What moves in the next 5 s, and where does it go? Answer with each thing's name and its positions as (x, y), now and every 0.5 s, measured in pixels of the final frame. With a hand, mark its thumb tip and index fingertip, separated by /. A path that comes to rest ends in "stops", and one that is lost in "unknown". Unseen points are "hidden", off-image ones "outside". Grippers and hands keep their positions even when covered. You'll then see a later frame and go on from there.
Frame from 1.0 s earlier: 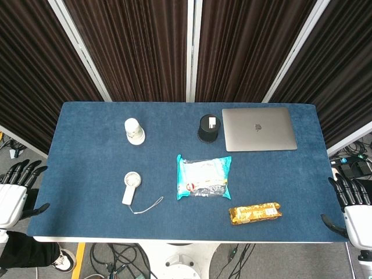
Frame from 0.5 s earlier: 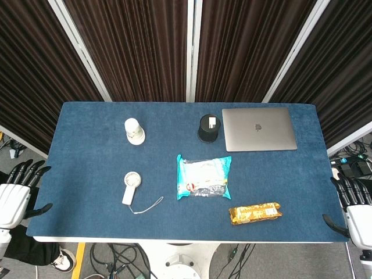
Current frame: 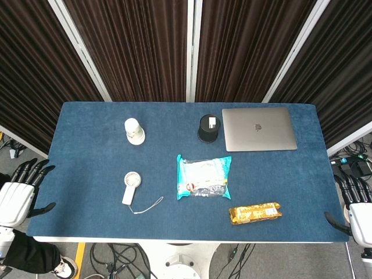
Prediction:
left robot hand: (55, 204)/(54, 167) (67, 208)/(70, 174) (86, 211)/(95, 185) (101, 210)/(112, 189) (110, 209)/(122, 189) (116, 210)/(128, 191) (118, 208)/(129, 189) stops

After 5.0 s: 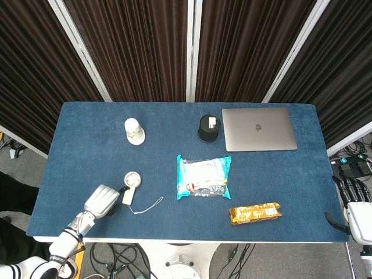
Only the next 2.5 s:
left robot hand: (118, 206)/(129, 188) (120, 205)/(131, 188) (119, 205)/(130, 188) (111, 197)/(121, 178) (86, 183)/(90, 158) (48, 189)/(41, 156)

